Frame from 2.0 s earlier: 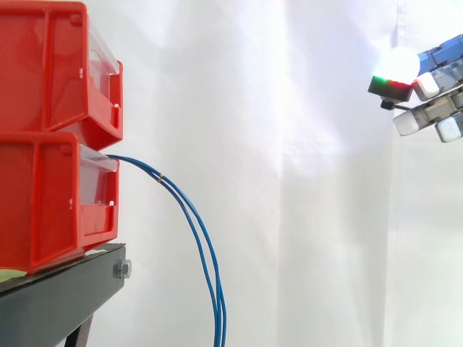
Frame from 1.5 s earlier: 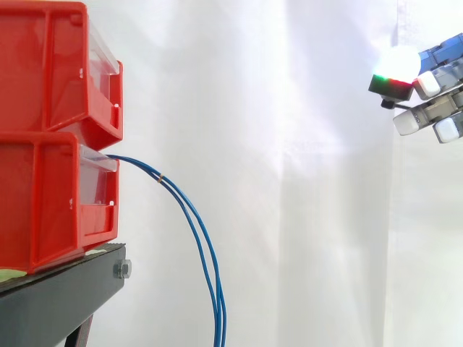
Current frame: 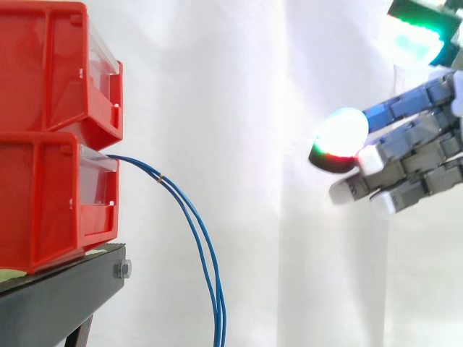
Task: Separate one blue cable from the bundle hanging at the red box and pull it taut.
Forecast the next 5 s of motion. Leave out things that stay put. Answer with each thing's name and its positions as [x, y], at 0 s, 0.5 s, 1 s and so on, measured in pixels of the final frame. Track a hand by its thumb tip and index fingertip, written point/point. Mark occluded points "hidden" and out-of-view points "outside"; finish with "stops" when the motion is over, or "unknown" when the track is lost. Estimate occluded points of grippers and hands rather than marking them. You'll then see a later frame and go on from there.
five-fingered robot hand: [387, 29]/[325, 132] [333, 94]/[280, 186] [279, 158]/[235, 240] [246, 167]/[198, 256] [218, 162]/[162, 262] [199, 158]/[138, 262] [195, 146]/[134, 251] [196, 149]/[138, 248] [199, 152]/[143, 244] [201, 155]/[148, 239] [199, 145]/[148, 228]

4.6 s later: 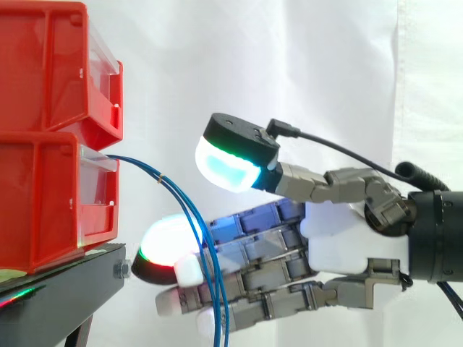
blue cable bundle: [199, 223] [203, 220] [208, 217] [211, 214] [213, 209] [215, 205] [220, 204] [227, 209] [237, 206] [238, 201] [232, 203]
five-fingered robot hand: [201, 155]/[149, 238] [198, 143]/[148, 225] [196, 130]/[147, 212] [193, 124]/[147, 200] [190, 125]/[149, 189] [187, 127]/[150, 179] [189, 141]/[160, 176] [193, 151]/[167, 180] [195, 143]/[173, 180] [196, 134]/[176, 179] [198, 130]/[171, 181]

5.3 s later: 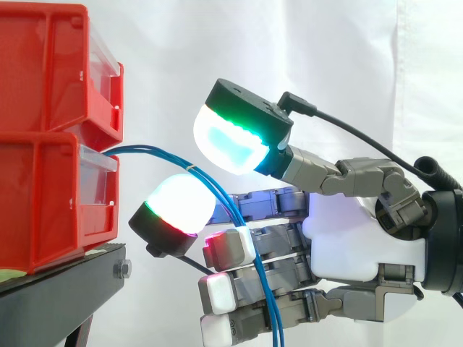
blue cable bundle: [229, 206] [229, 207] [228, 209] [227, 213] [228, 214] [229, 215] [231, 214] [237, 208] [238, 203] stops
five-fingered robot hand: [200, 127]/[164, 183] [194, 151]/[163, 183] [196, 151]/[167, 187] [197, 169]/[172, 196] [203, 182]/[182, 210] [214, 184]/[194, 224] [221, 179]/[200, 225] [221, 165]/[201, 210] [212, 150]/[191, 187] [205, 156]/[185, 182] [209, 151]/[186, 183]

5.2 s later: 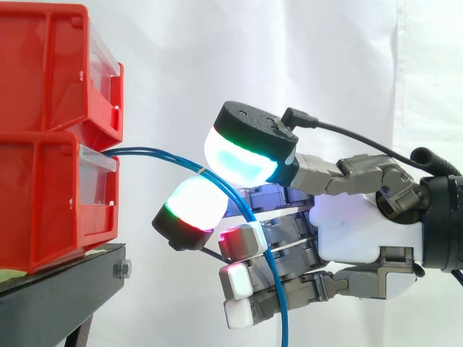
blue cable bundle: [238, 201] [238, 201] [240, 203] [240, 203] [241, 202] [242, 203] [243, 203] [245, 203] stops
five-fingered robot hand: [210, 149]/[186, 183] [209, 140]/[187, 183] [204, 158]/[192, 184] [208, 161]/[193, 184] [211, 147]/[191, 184] [210, 142]/[193, 185] [210, 152]/[197, 187] [210, 163]/[202, 189] [234, 207]/[215, 200] [239, 202]/[218, 210] [238, 179]/[216, 215]

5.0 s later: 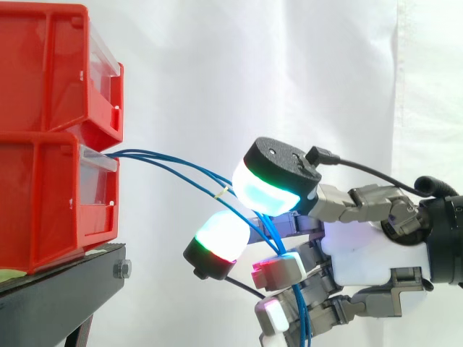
blue cable bundle: [245, 207] [266, 185] [279, 171] [277, 171] [279, 170] [280, 170] [279, 170] [273, 171] stops
five-fingered robot hand: [238, 179]/[216, 215] [247, 143]/[234, 186] [252, 135]/[249, 163] [252, 138]/[246, 162] [257, 148]/[246, 158] [262, 157]/[245, 154] [262, 153]/[243, 153] [254, 129]/[238, 156] [249, 129]/[238, 158] [247, 132]/[238, 162] [248, 133]/[237, 163]

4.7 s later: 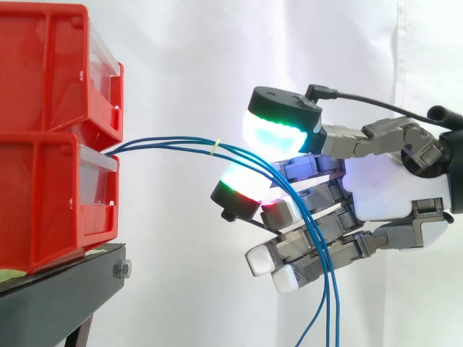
blue cable bundle: [272, 173] [271, 174] [270, 175] [268, 176] [263, 182] [258, 188] [254, 192] [252, 194] [247, 199] [239, 202] [245, 203]
five-fingered robot hand: [247, 130]/[238, 163] [248, 135]/[237, 163] [249, 140]/[236, 163] [250, 144]/[236, 164] [251, 141]/[239, 170] [252, 137]/[243, 176] [254, 138]/[242, 178] [259, 150]/[241, 182] [260, 164]/[239, 190] [248, 167]/[227, 197] [246, 159]/[222, 198]

